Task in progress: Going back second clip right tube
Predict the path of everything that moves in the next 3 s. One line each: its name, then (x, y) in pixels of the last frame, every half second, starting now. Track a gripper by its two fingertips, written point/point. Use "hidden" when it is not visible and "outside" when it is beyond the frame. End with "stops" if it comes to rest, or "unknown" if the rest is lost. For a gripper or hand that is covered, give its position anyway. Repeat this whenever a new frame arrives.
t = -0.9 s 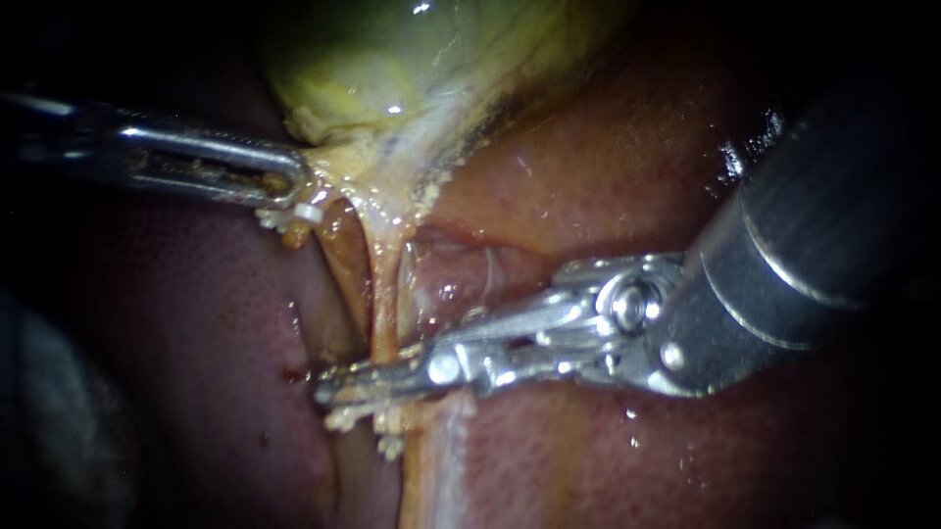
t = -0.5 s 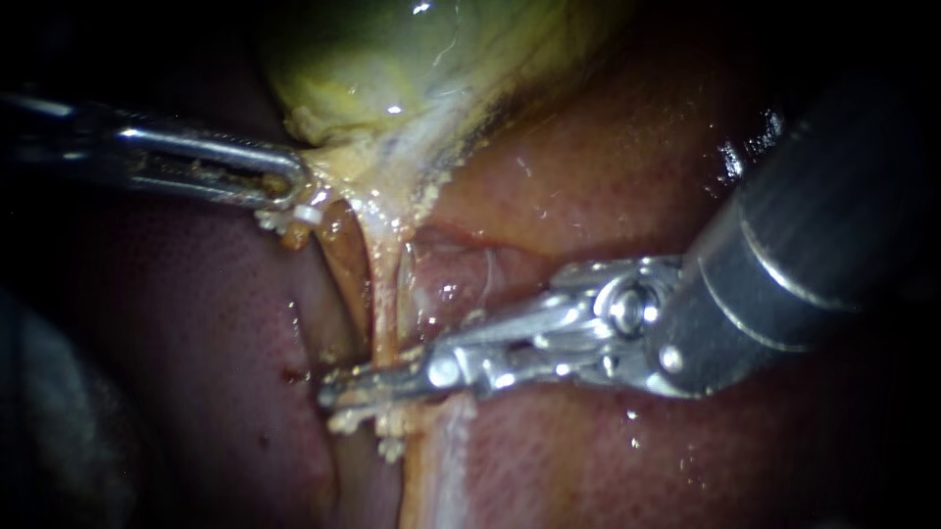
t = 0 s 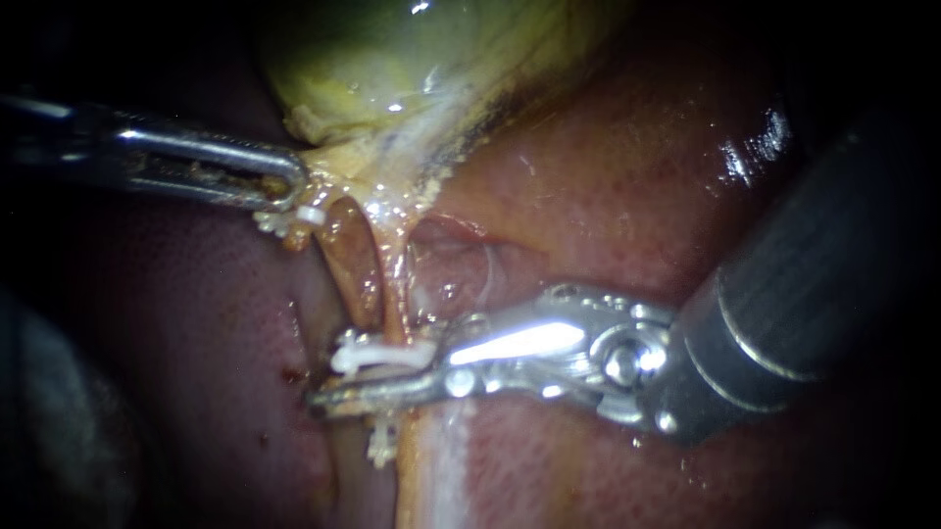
white surgical clip: (382, 354) (393, 335) (393, 356) (396, 356) (397, 358) (407, 363) (428, 373)
green gallbladder with attached tubes: (429, 87) (429, 87) (429, 85) (429, 86) (430, 87) (436, 92) (448, 100)
left gripper: (309, 172)/(300, 198) (309, 172)/(300, 198) (307, 172)/(298, 199) (304, 174)/(296, 200) (304, 177)/(296, 203) (323, 184)/(313, 209) (369, 197)/(357, 222)
right gripper: (309, 401)/(348, 338) (340, 386)/(403, 309) (385, 370)/(423, 279) (465, 359)/(474, 258) (528, 362)/(531, 256) (568, 365)/(567, 255) (573, 366)/(572, 256)

